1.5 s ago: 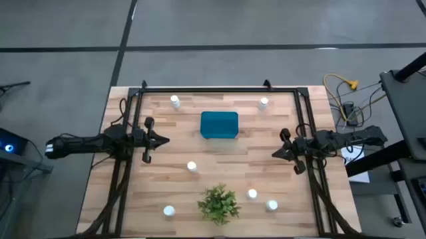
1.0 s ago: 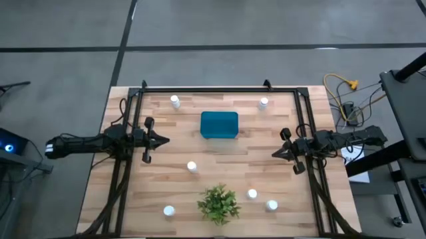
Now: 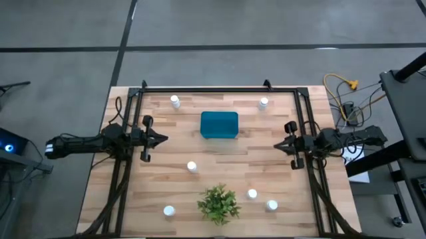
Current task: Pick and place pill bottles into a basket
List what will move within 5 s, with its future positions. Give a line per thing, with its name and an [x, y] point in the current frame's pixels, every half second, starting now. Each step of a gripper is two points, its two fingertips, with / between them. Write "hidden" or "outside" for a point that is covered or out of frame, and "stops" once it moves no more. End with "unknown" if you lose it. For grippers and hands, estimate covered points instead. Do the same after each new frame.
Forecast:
robot's right gripper: [274, 146]/[274, 146] [279, 136]/[279, 136] [281, 123]/[281, 123] [277, 112]/[277, 112] [282, 103]/[282, 103] [281, 97]/[281, 97] [274, 93]/[279, 86] [271, 87]/[280, 77] [269, 87]/[277, 77] [275, 80]/[282, 68] [263, 82]/[268, 72]

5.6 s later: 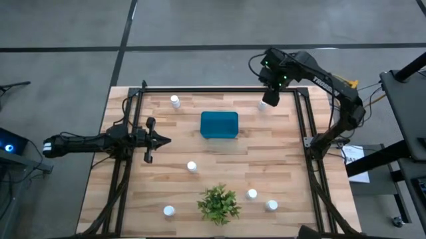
robot's right gripper: [268, 97]/[271, 87] [265, 99]/[268, 91] [266, 102]/[269, 94] [263, 104]/[267, 97] [261, 105]/[264, 98] [259, 105]/[263, 98] [260, 105]/[264, 99] [260, 101]/[264, 94] [261, 102]/[266, 95] [263, 104]/[268, 95] [262, 107]/[267, 98]

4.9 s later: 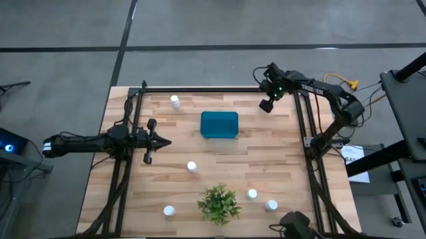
white pill bottle: hidden hidden hidden hidden hidden hidden [243, 110] [237, 113] [231, 117] stops
robot's right gripper: [262, 106]/[268, 97] [261, 106]/[266, 98] [261, 107]/[266, 99] [262, 105]/[265, 101] [263, 105]/[265, 101] [255, 99]/[257, 95] [244, 107]/[245, 102] [236, 115]/[236, 109] [232, 118]/[232, 113] stops

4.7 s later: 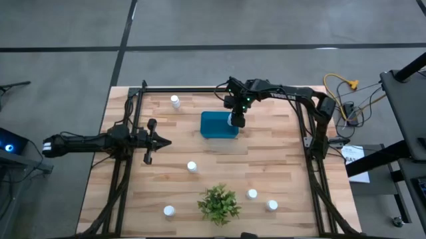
robot's right gripper: [231, 120]/[232, 115] [230, 120]/[231, 115] [232, 119]/[232, 114] [231, 119]/[232, 114] [231, 120]/[232, 113] [230, 121]/[231, 112] [230, 120]/[231, 112] [232, 117]/[234, 109] [237, 127]/[237, 120] [246, 136]/[246, 134] [250, 139]/[250, 139]

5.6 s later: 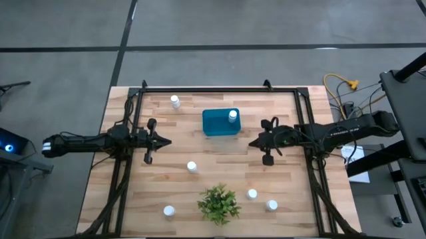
robot's left gripper: [172, 142]/[172, 142] [170, 135]/[170, 135] [170, 128]/[170, 129] [173, 129]/[173, 129] [165, 127]/[166, 127] [164, 131]/[164, 131] [165, 145]/[165, 145] stops
robot's right gripper: [248, 145]/[248, 145] [249, 145]/[249, 145] [249, 145]/[249, 145] [249, 148]/[249, 148] [249, 148]/[249, 148] [247, 149]/[247, 149] [247, 149]/[247, 149] [247, 149]/[247, 149] [244, 158]/[244, 158] [244, 175]/[244, 175] [246, 188]/[246, 188]

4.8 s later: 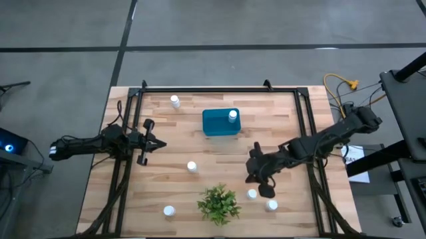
robot's right gripper: [247, 182]/[247, 182] [244, 195]/[244, 194] [247, 199]/[247, 192] [254, 195]/[256, 184] [251, 196]/[254, 180] [258, 195]/[262, 180] [261, 196]/[266, 181] [257, 199]/[262, 185] [253, 199]/[258, 184] [252, 198]/[256, 184] [250, 198]/[253, 184]

